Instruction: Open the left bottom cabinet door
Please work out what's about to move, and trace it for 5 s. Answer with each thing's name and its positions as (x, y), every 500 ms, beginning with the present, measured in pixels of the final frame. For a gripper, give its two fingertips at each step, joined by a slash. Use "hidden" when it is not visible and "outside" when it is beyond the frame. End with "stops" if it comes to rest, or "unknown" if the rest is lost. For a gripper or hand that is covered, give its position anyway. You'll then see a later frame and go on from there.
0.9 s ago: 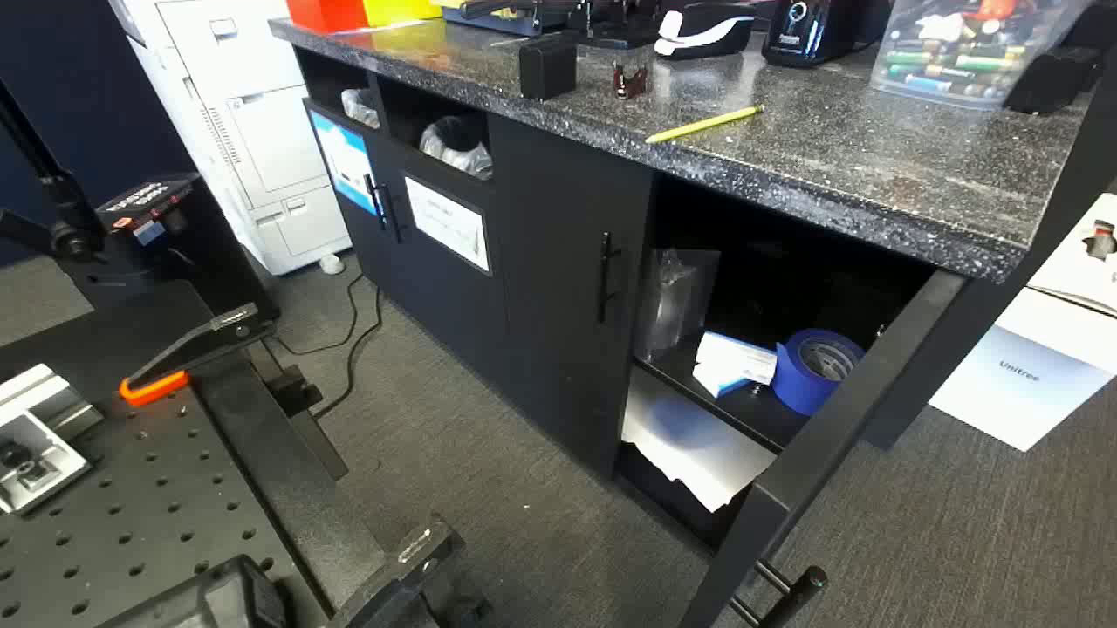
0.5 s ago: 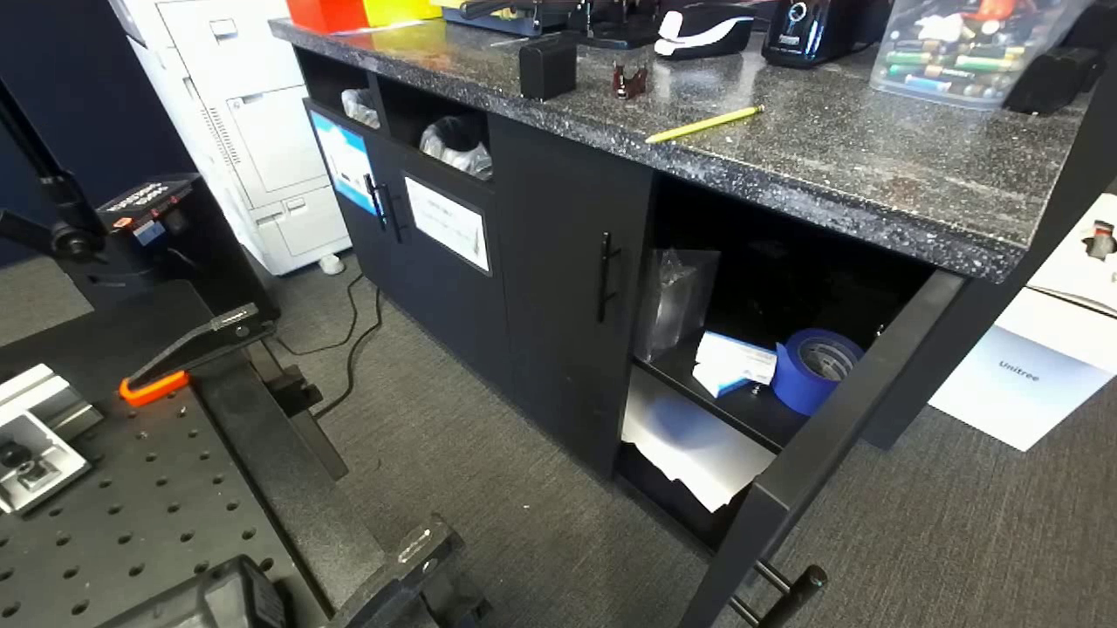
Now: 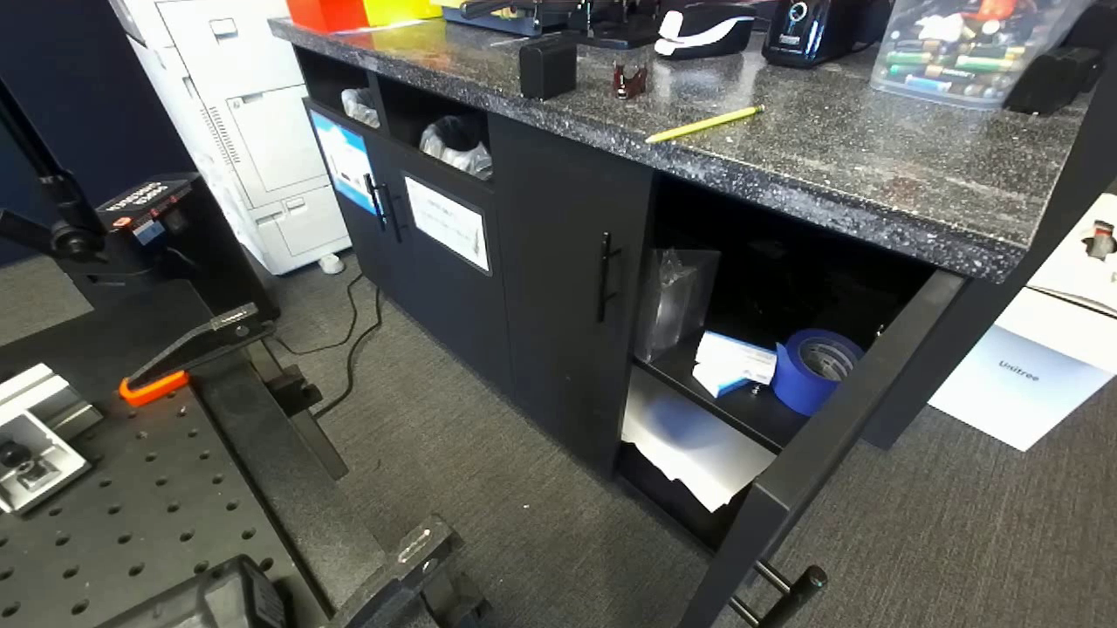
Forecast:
black cabinet door with bar handle: (564, 288) (564, 288) (564, 288) (564, 288) (564, 288) (564, 288) (564, 288) (564, 288) (560, 292) (534, 302) (494, 309)
gripper: outside (493, 265)/(428, 205) (550, 357)/(502, 305) (596, 390)/(553, 350) (608, 344)/(567, 312) (623, 324)/(584, 294) (621, 313)/(594, 292) (612, 303)/(605, 298) (597, 308)/(590, 301) (530, 326)/(523, 319) (446, 327)/(439, 319)

